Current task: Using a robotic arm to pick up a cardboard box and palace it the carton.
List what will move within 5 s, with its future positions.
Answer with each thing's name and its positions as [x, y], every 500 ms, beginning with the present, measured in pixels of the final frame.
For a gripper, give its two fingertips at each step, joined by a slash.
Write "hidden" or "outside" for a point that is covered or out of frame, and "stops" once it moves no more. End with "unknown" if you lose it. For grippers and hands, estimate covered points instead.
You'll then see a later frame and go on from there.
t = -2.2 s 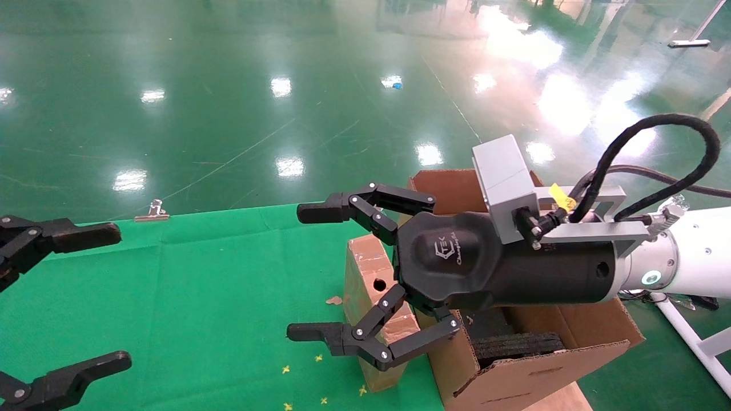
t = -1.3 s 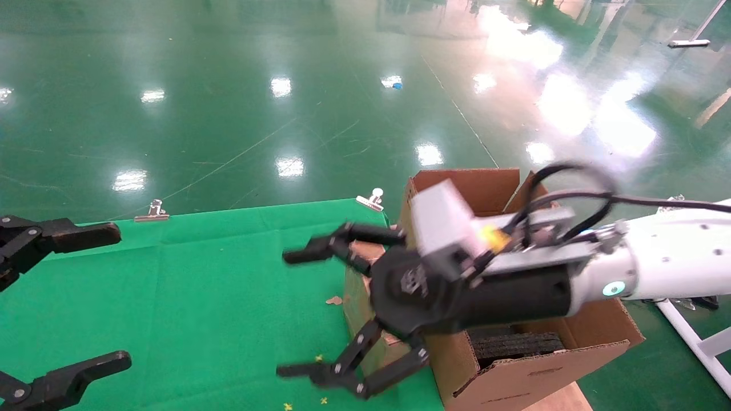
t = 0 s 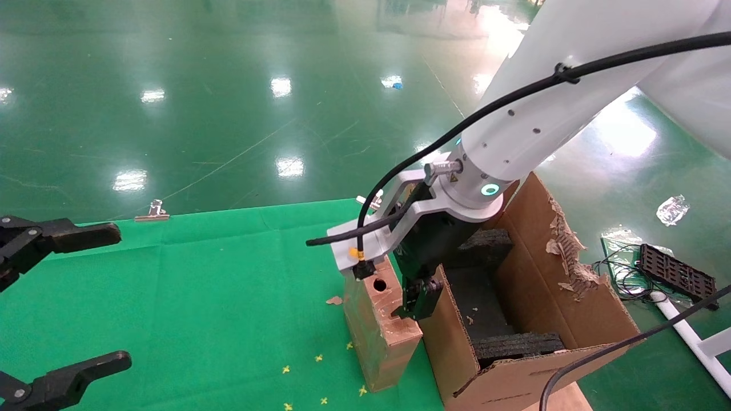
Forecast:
small brown cardboard box: [380, 313] [380, 313] [380, 313] [380, 313] [380, 313] [379, 316] [386, 232] [425, 193] [483, 225] [540, 256] [555, 275]
robot's left gripper: outside/[26, 289] outside/[26, 289] outside/[26, 289] outside/[26, 289] outside/[29, 290] [49, 391]/[44, 301] [62, 359]/[59, 321] [64, 343]/[63, 334] [64, 342]/[63, 335] [63, 353]/[61, 326] [54, 381]/[49, 306]
robot's right gripper: [389, 315]/[369, 263] [395, 306]/[394, 255] [369, 305]/[398, 274] [363, 315]/[393, 286] [366, 328]/[393, 299] [373, 331]/[389, 311] [382, 267]/[389, 259] [455, 139]/[463, 135] [543, 189]/[551, 187] [569, 255]/[578, 253] [560, 284]/[568, 283]

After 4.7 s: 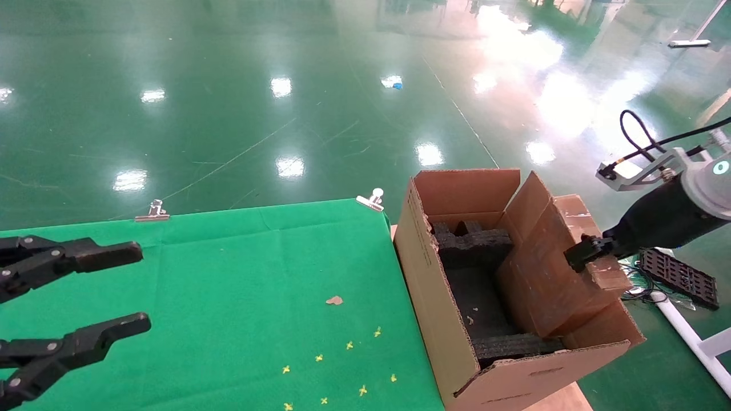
small brown cardboard box: [563, 268] [549, 280] [543, 282] [546, 282] [525, 301] [512, 312] stops
robot's left gripper: [61, 363]/[58, 318] [47, 394]/[42, 299] outside/[29, 290] stops
robot's right gripper: [568, 269]/[576, 268] [555, 288]/[562, 287] [549, 292]/[556, 291] [554, 292]/[563, 290] [526, 264]/[546, 258] [453, 179]/[481, 166] [373, 212]/[399, 193] [318, 243]/[340, 215] [294, 270]/[310, 220] [302, 324]/[307, 237] [306, 340]/[309, 243]

